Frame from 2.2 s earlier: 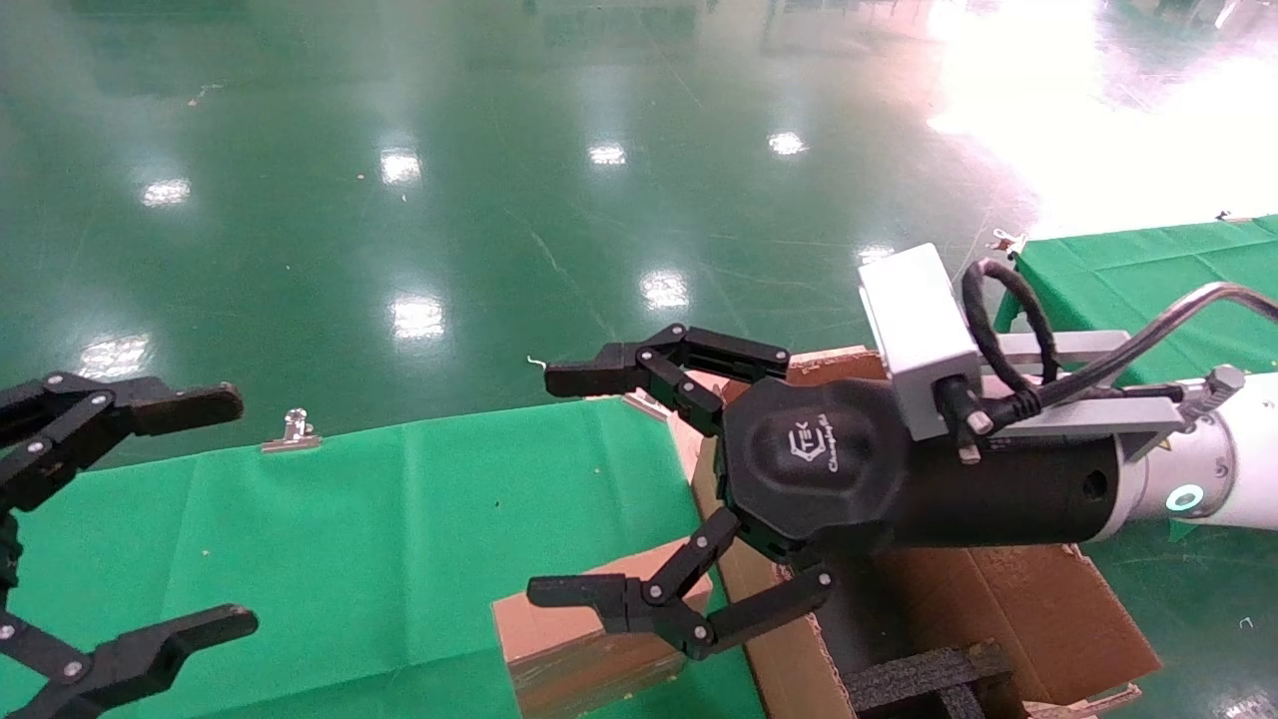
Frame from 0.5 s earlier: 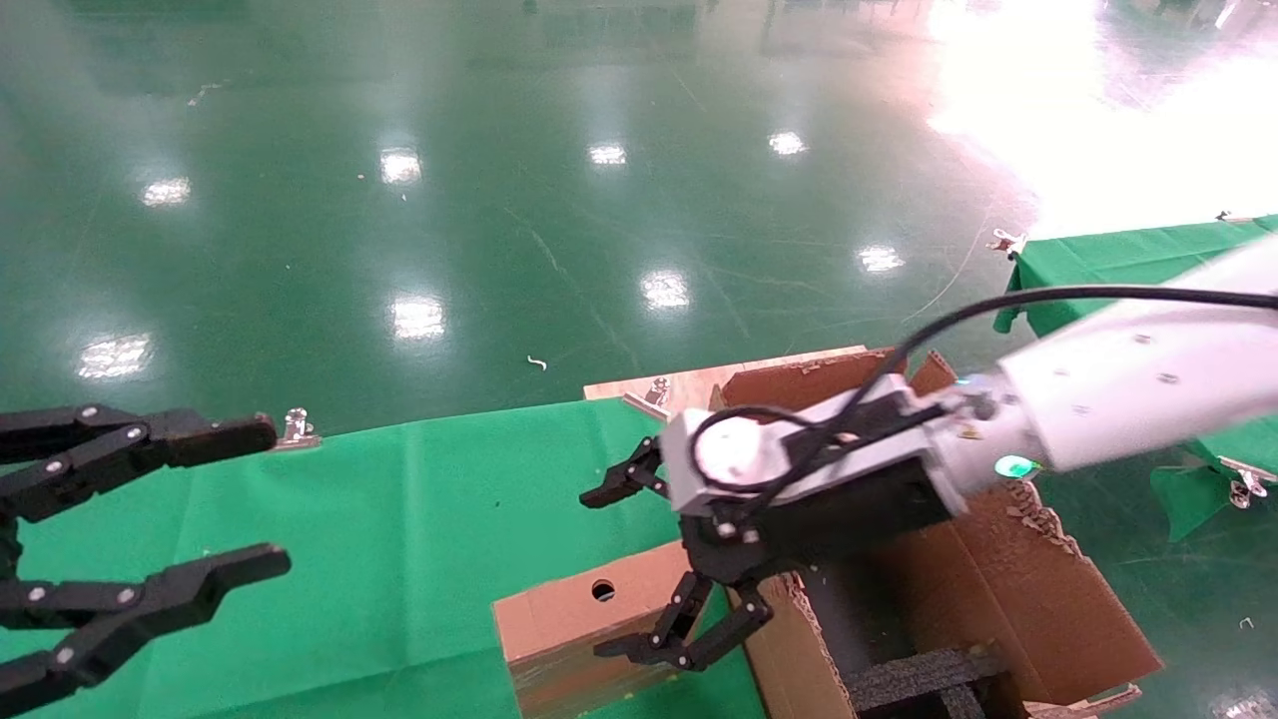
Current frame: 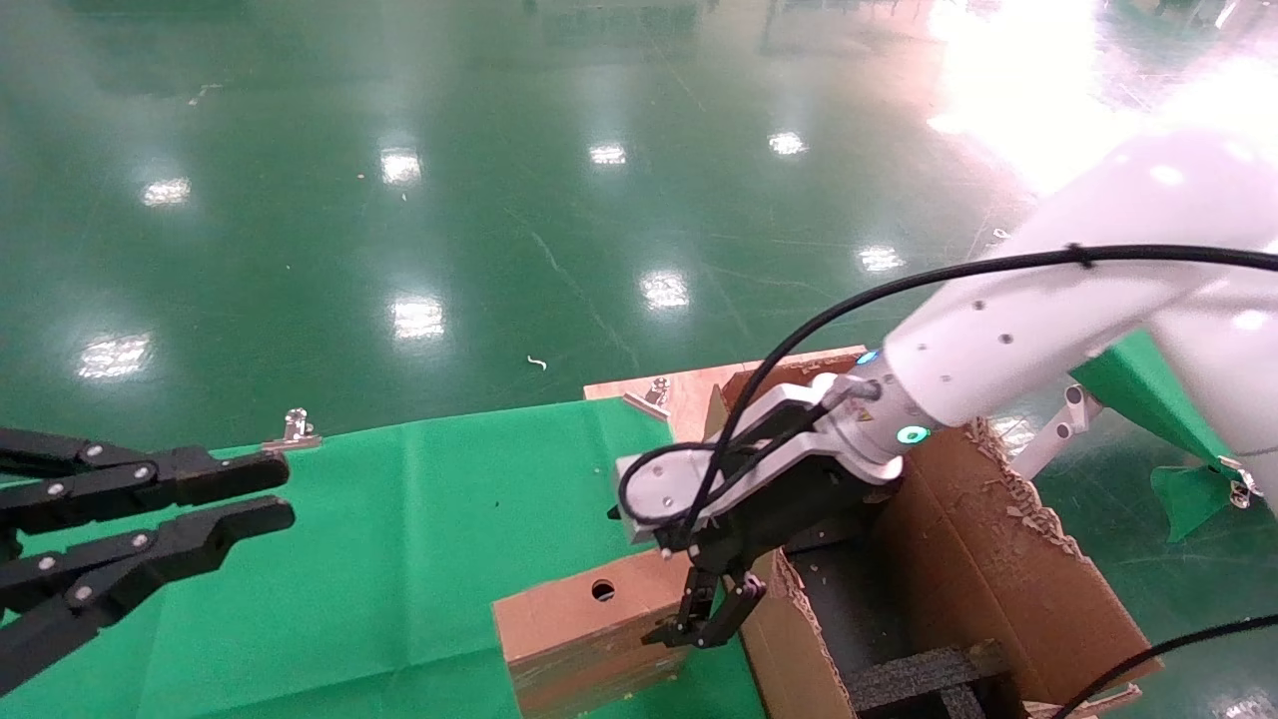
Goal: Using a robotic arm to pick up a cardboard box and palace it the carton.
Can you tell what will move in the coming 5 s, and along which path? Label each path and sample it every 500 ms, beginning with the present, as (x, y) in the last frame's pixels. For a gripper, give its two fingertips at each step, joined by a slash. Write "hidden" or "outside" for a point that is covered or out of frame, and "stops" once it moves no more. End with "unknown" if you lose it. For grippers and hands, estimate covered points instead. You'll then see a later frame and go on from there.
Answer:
small brown cardboard box: (601, 631) (601, 631) (601, 631) (601, 631) (603, 631) (622, 501) (682, 342) (828, 340) (953, 419) (964, 458) (998, 477)
robot's left gripper: (188, 529)/(183, 478) (189, 509)/(188, 496) (189, 511)/(187, 493) (185, 541)/(178, 468) (165, 590)/(151, 436) (147, 615)/(133, 424) stops
robot's right gripper: (641, 627)/(614, 528) (665, 630)/(626, 542) (675, 629)/(632, 546) (666, 627)/(631, 555) (653, 614)/(634, 572) (662, 506)/(652, 477) (725, 321)/(720, 289) (885, 309)/(884, 277) (1018, 433)/(1018, 401) (1025, 460)/(1026, 429) (1030, 469)/(1048, 450)

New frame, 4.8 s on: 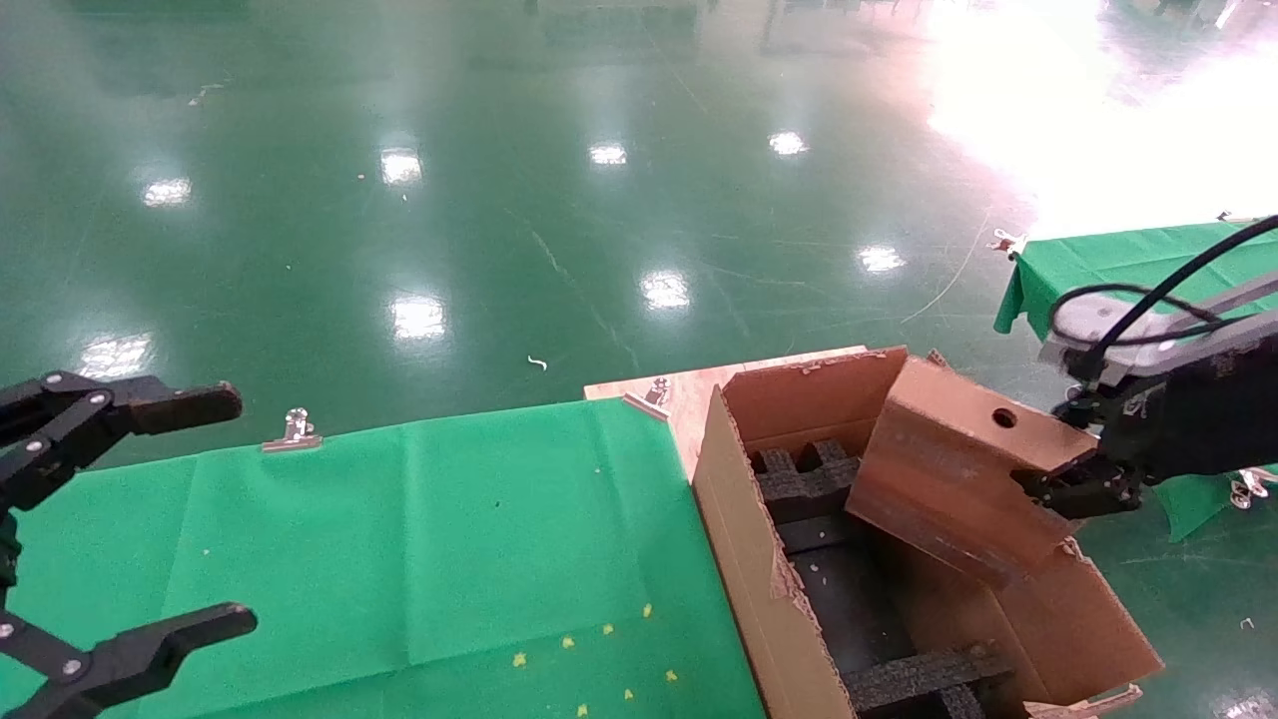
small brown cardboard box: (971, 467) (1009, 492) (1002, 505) (995, 495) (989, 503) (979, 526) (965, 539) (956, 549) (952, 559) (948, 569) (923, 576)
robot's right gripper: (1024, 461)/(1034, 436) (1035, 483)/(1057, 472) (1031, 491)/(1054, 483) (1022, 479)/(1046, 473) (1012, 493)/(1036, 487) (999, 519)/(1021, 514) (980, 541)/(1001, 535) (967, 565)/(986, 559) (959, 591)/(978, 586) (956, 595)/(976, 589) (947, 578)/(982, 568)

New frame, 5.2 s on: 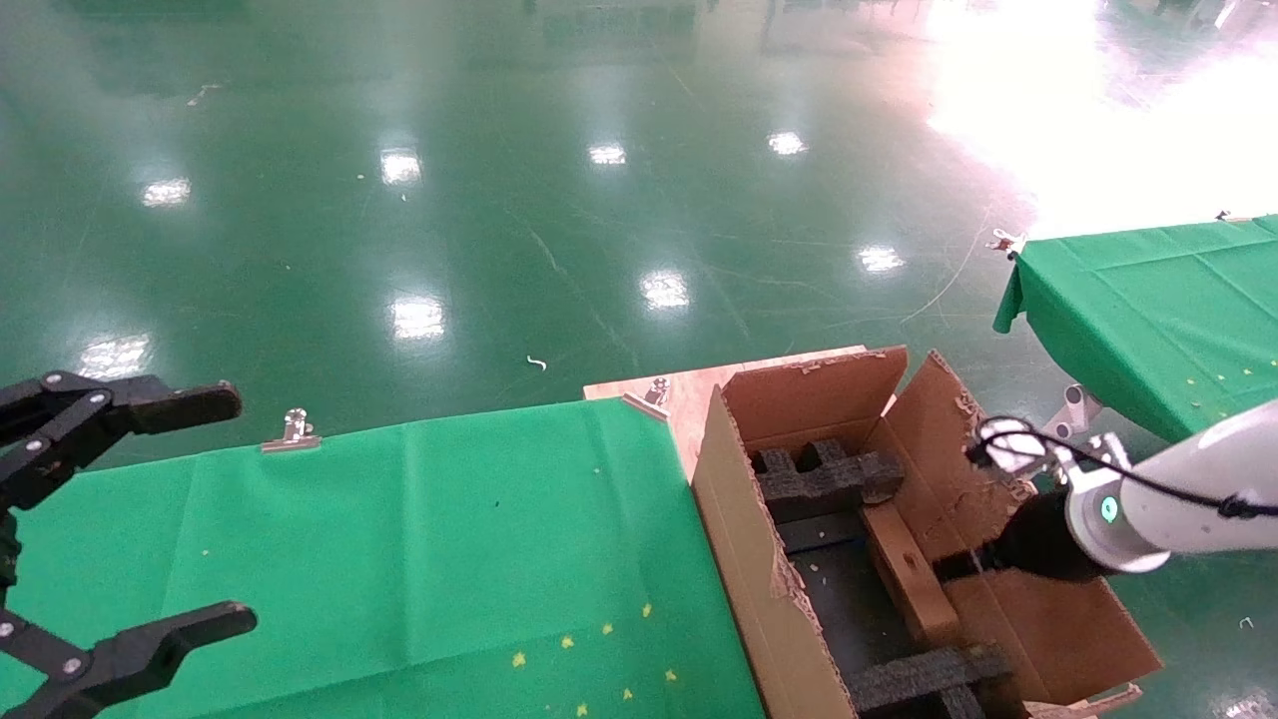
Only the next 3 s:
robot's right gripper: (941, 556)/(986, 543) (866, 418)/(930, 405) (776, 338)/(842, 338) (714, 375)/(775, 359) (625, 437)/(674, 389) (561, 495)/(593, 406) (546, 540)/(558, 398)

